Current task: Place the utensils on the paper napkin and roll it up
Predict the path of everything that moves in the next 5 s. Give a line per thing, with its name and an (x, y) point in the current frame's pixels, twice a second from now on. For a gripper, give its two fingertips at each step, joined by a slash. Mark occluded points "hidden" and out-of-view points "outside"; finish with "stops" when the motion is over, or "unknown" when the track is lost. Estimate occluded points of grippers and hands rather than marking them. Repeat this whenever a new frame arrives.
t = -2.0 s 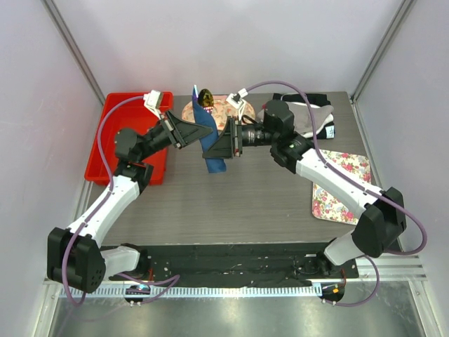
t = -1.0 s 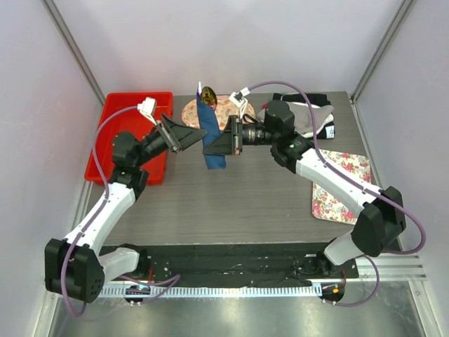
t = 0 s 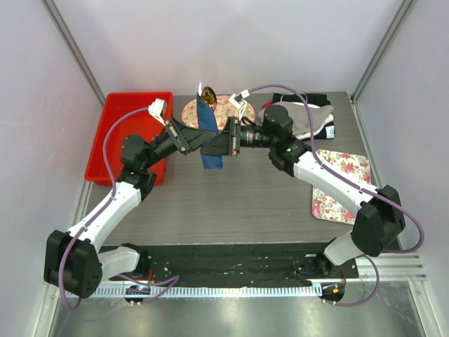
robot's right gripper: (201, 150)/(202, 150) (202, 151)/(203, 150) (218, 147)/(223, 143) (216, 132)/(220, 129) (213, 125)/(213, 125) (215, 135)/(219, 133) (211, 150)/(214, 149) (208, 154)/(214, 151) (205, 158)/(207, 157) (216, 133)/(220, 131) (209, 129)/(213, 130)

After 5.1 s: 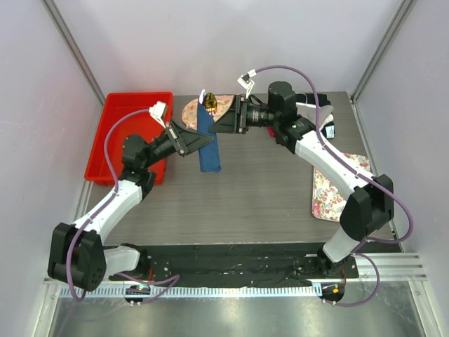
blue napkin roll with utensils: (208, 133) (208, 133) (207, 133) (206, 132) (207, 133) (208, 136) (209, 137) (192, 136) (160, 132) (149, 145) (151, 152)
robot's left gripper: (212, 137)/(212, 137) (213, 139)/(213, 138) (212, 140)/(212, 139) (214, 146)/(214, 141) (216, 150)/(215, 149) (215, 152)/(215, 149) (214, 150)/(214, 150) (197, 148)/(198, 147) (156, 138)/(157, 137) (149, 159)/(150, 159) (152, 160)/(153, 160)
robot's right gripper: (209, 129)/(213, 129) (205, 133)/(206, 133) (205, 132)/(205, 132) (203, 130)/(204, 130) (205, 131)/(205, 131) (207, 135)/(207, 135) (207, 136)/(207, 136) (206, 136)/(213, 135) (210, 134)/(219, 135) (209, 136)/(218, 138) (208, 138)/(217, 141)

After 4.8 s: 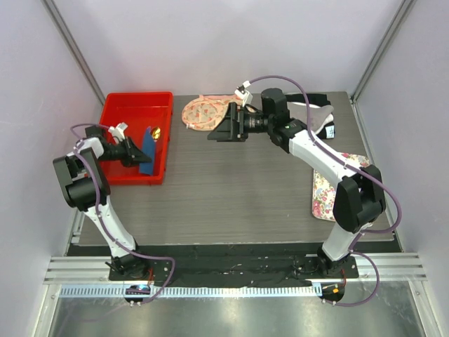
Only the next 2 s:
robot's left gripper: (150, 160)/(151, 160) (154, 161)/(155, 160) (156, 160)/(157, 158) (151, 162)/(157, 156) (133, 162)/(150, 154)

